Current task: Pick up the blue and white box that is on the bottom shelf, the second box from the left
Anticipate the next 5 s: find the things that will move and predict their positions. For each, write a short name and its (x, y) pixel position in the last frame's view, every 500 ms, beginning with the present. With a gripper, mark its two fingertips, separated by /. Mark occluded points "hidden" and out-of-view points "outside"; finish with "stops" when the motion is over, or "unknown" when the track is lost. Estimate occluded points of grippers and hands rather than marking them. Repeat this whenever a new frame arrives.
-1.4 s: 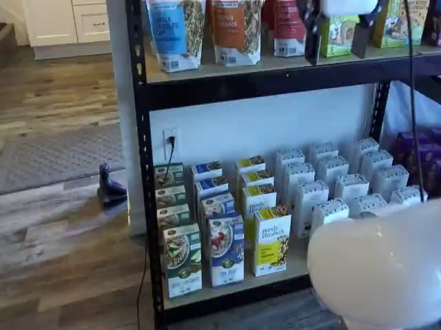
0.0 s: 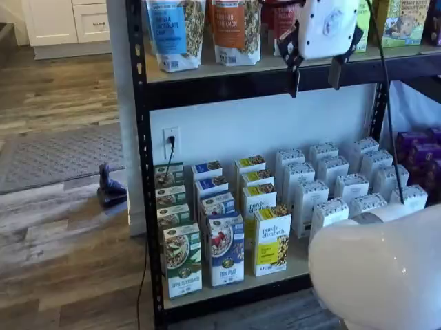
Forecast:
robot gripper: (294, 96)/(335, 88) (279, 118)/(320, 111) (261, 148)/(300, 143) (254, 174)/(291, 167) (251, 190)/(285, 183) (247, 205)/(280, 199) (243, 217)/(275, 212) (239, 222)/(269, 218) (235, 225)/(265, 220) (233, 226)/(262, 221) (229, 222)/(257, 217)

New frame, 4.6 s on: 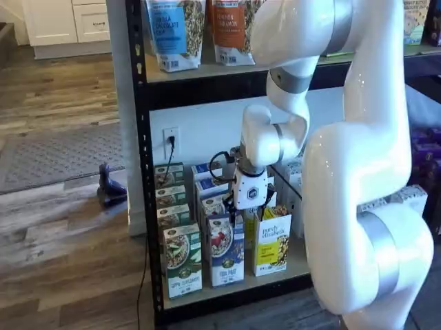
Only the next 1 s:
robot gripper: (233, 226)/(261, 221) (228, 221)/(256, 216) (223, 216)/(250, 211)

